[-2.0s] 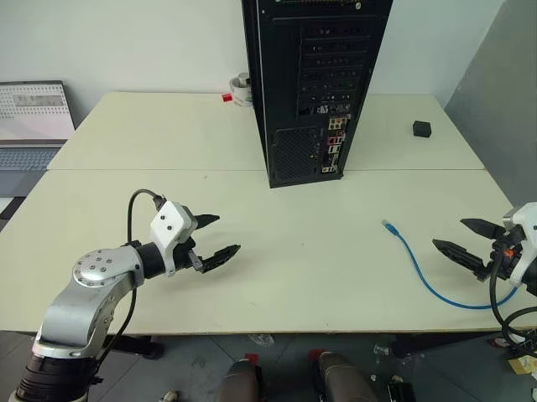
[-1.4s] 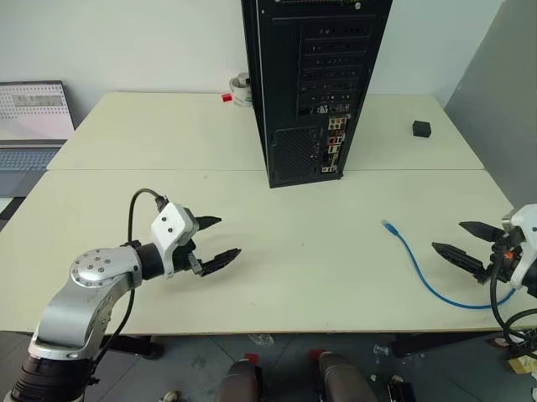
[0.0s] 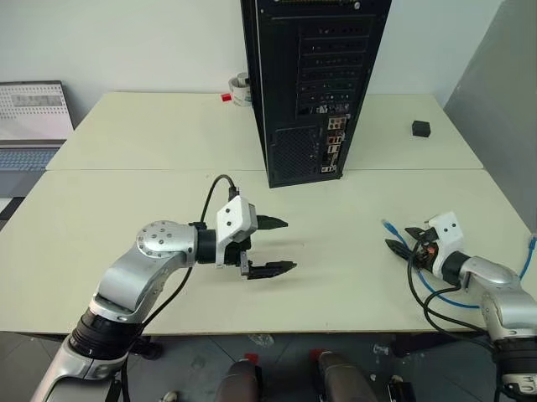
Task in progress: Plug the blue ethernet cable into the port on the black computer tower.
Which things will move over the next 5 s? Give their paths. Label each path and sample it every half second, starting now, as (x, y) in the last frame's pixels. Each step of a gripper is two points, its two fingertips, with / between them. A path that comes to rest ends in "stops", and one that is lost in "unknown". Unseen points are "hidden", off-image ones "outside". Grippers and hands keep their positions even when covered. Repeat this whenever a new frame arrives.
blue ethernet cable: (460, 305) (460, 305) (431, 298) (401, 303) (394, 300) (392, 301) (392, 302) (392, 303) (393, 303) (392, 296) (390, 283)
left gripper: (289, 224)/(297, 265) (294, 224)/(300, 262) (300, 223)/(305, 260) (302, 236)/(302, 268) (299, 247)/(299, 262) (296, 249)/(298, 259) (297, 249)/(298, 262) (300, 248)/(300, 263) (301, 250)/(300, 259) (299, 242)/(298, 249) (295, 228)/(293, 236)
right gripper: (404, 229)/(385, 240) (394, 229)/(392, 234) (350, 238)/(347, 244) (317, 249)/(315, 256) (306, 247)/(305, 255) (305, 248)/(305, 256) (305, 249)/(305, 257) (306, 251)/(305, 258) (306, 251)/(305, 259) (307, 242)/(304, 254) (306, 229)/(301, 243)

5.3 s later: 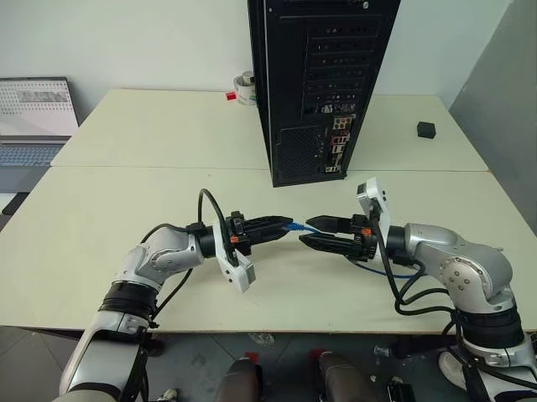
blue ethernet cable: (389, 275) (385, 276) (384, 273) (386, 262) (388, 251) (388, 245) (387, 242) (385, 239) (384, 238) stops
left gripper: (293, 220)/(290, 229) (292, 218)/(290, 227) (288, 209)/(288, 219) (276, 189)/(284, 202) (265, 169)/(281, 185) (262, 159)/(281, 176) (267, 159)/(286, 176) (269, 159)/(290, 177) stops
right gripper: (305, 221)/(299, 237) (299, 221)/(295, 230) (301, 211)/(299, 217) (315, 186)/(312, 191) (329, 162)/(325, 166) (336, 150)/(331, 153) (339, 146)/(334, 149) (339, 143)/(334, 147) (338, 143)/(333, 147) (337, 142)/(332, 145) (335, 140)/(330, 144)

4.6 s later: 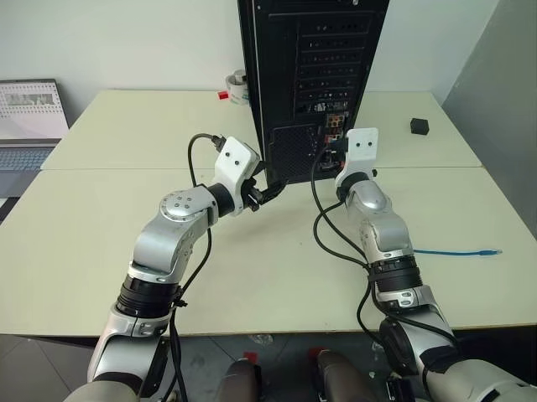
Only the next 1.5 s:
blue ethernet cable: (383, 237) (380, 236) (374, 234) (370, 233)
right gripper: (336, 142)/(331, 145) (335, 140)/(330, 143) (331, 138)/(326, 142) (326, 137)/(321, 141)

